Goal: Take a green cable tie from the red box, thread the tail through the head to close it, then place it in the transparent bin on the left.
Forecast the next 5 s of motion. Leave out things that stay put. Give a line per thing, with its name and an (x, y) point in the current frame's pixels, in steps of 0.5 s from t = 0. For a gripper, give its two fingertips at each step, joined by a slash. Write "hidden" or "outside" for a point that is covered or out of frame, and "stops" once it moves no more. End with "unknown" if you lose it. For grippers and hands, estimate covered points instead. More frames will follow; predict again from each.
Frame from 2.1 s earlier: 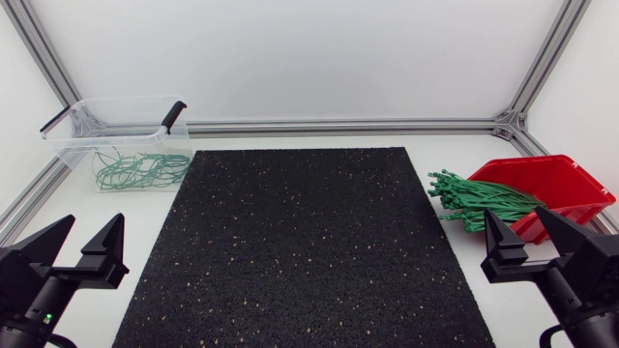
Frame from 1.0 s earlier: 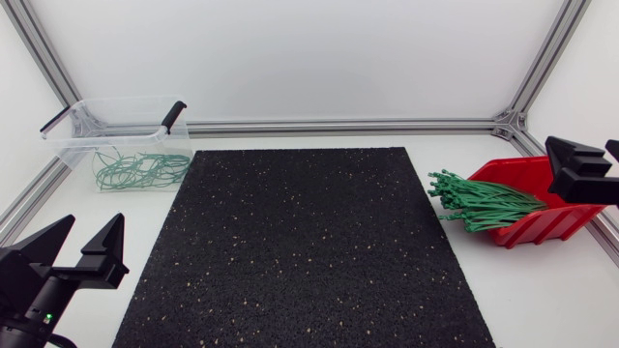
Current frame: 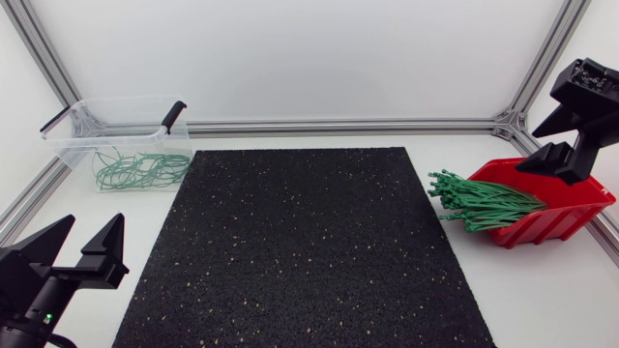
right gripper: (516, 167)/(533, 134) (527, 222)/(518, 184) (525, 248)/(507, 212) (508, 260)/(491, 227) (494, 261)/(479, 229) (490, 250)/(476, 219) (489, 246)/(475, 217) (504, 270)/(489, 239) (515, 272)/(499, 241) (501, 264)/(486, 235) (486, 255)/(474, 230)

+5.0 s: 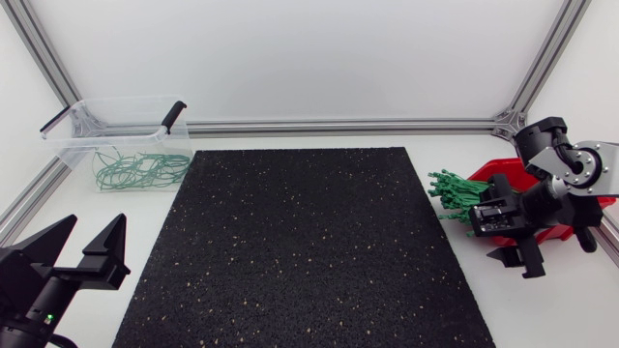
green cable tie: (503, 221) (503, 221) (505, 221) (507, 220) (516, 213) (524, 189) (521, 166) (474, 221) (425, 251) (400, 264) (385, 275)
left gripper: (75, 216)/(124, 215) (75, 216)/(125, 215) (76, 216)/(125, 215) (77, 216)/(126, 215) (77, 216)/(126, 215) (77, 216)/(126, 215) (77, 216)/(126, 215) (79, 216)/(127, 215) (82, 215)/(131, 216) (94, 216)/(140, 220) (117, 218)/(156, 225)
right gripper: (486, 255)/(474, 230) (484, 246)/(474, 230) (482, 239)/(476, 228) (480, 231)/(477, 226) (490, 213)/(489, 209) (498, 176)/(498, 172) (486, 140)/(487, 137) (445, 178)/(446, 175) (399, 201)/(400, 197) (376, 216)/(377, 212) (359, 234)/(360, 230)

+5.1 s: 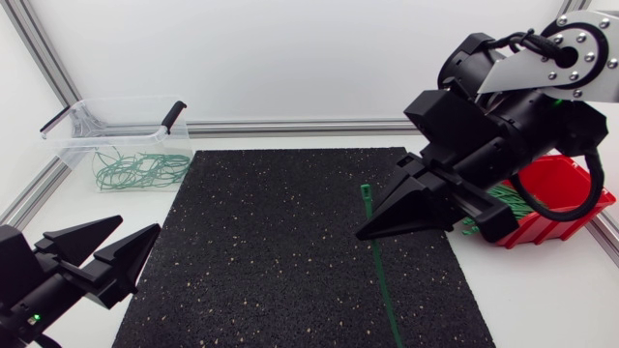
green cable tie: (382, 277) (360, 273) (351, 273) (344, 253) (332, 243) (321, 233) (308, 234) (298, 239) stops
left gripper: (121, 218)/(159, 226) (139, 195)/(152, 202) (171, 177)/(177, 179) (229, 165)/(232, 176) (251, 151)/(258, 169) (272, 137)/(283, 161) (285, 133)/(298, 157) (290, 136)/(302, 155) (295, 136)/(302, 148) (299, 136)/(303, 140) (301, 138)/(304, 141)
right gripper: (356, 237)/(357, 233) (334, 236)/(335, 232) (326, 235)/(327, 231) (322, 201)/(323, 197) (312, 186)/(313, 181) (302, 172)/(302, 166) (289, 172)/(288, 166) (279, 180)/(278, 175) stops

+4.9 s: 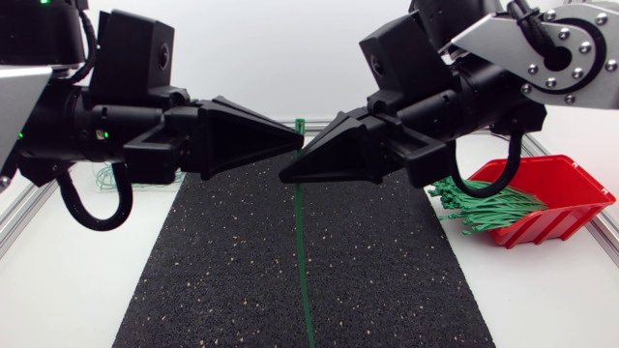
green cable tie: (300, 239) (299, 238) (287, 232) (268, 223) (248, 215) (238, 209) (243, 207) (248, 205) (252, 200) (253, 205) (254, 206)
left gripper: (301, 138)/(304, 141) (302, 138)/(305, 141) (288, 129)/(290, 131) (263, 122)/(264, 125) (237, 115)/(239, 118) (225, 107)/(226, 111) (233, 98)/(234, 102) (241, 89)/(241, 94) (250, 85)/(250, 90) (251, 90)/(251, 95) (253, 92)/(253, 97)
right gripper: (280, 179)/(280, 174) (280, 177)/(281, 172) (280, 181)/(286, 169) (297, 203)/(304, 180) (314, 226)/(322, 190) (317, 231)/(327, 198) (301, 210)/(314, 204) (285, 188)/(301, 210) (268, 200)/(280, 213) (257, 247)/(268, 245) (250, 284)/(260, 275)

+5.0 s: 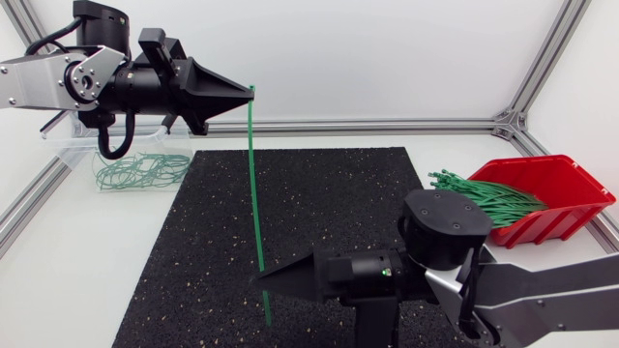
left gripper: (253, 92)/(253, 97) (254, 96)/(254, 101) (254, 95)/(254, 100) (254, 95)/(254, 100) (255, 95)/(255, 100) (256, 96)/(256, 101) (257, 97)/(257, 101) (257, 102)/(257, 107) (256, 108)/(256, 113) (255, 114)/(255, 119) (252, 121)/(253, 125)
right gripper: (250, 284)/(260, 275) (254, 284)/(261, 277) (259, 284)/(262, 281) (261, 287)/(262, 284) (262, 287)/(263, 284) (263, 286)/(264, 283) (264, 285)/(265, 282) (262, 294)/(263, 290) (251, 300)/(252, 295) (240, 266)/(241, 261) (231, 208)/(231, 204)

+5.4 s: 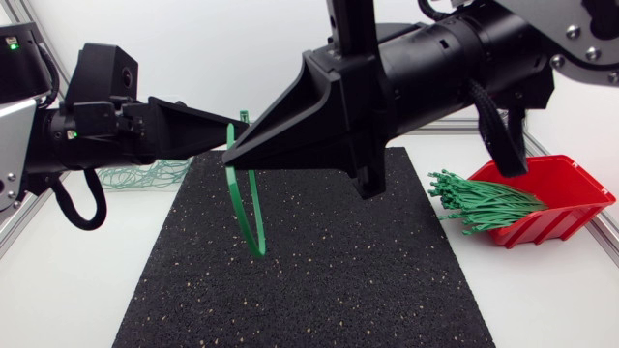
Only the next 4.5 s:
green cable tie: (247, 191) (249, 194) (251, 196) (253, 198) (244, 191) (229, 180) (229, 196) stops
left gripper: (251, 127)/(251, 130) (249, 131)/(250, 135) (248, 135)/(249, 139) (245, 138)/(246, 142) (244, 138)/(245, 142) (240, 136)/(241, 141) (233, 132)/(234, 137) stops
right gripper: (224, 162)/(223, 158) (229, 158)/(228, 154) (234, 154)/(232, 150) (238, 151)/(237, 147) (223, 137)/(222, 132) (211, 111)/(210, 106) (210, 153)/(209, 148) (206, 144)/(205, 139) (206, 150)/(205, 145) (205, 157)/(204, 152)

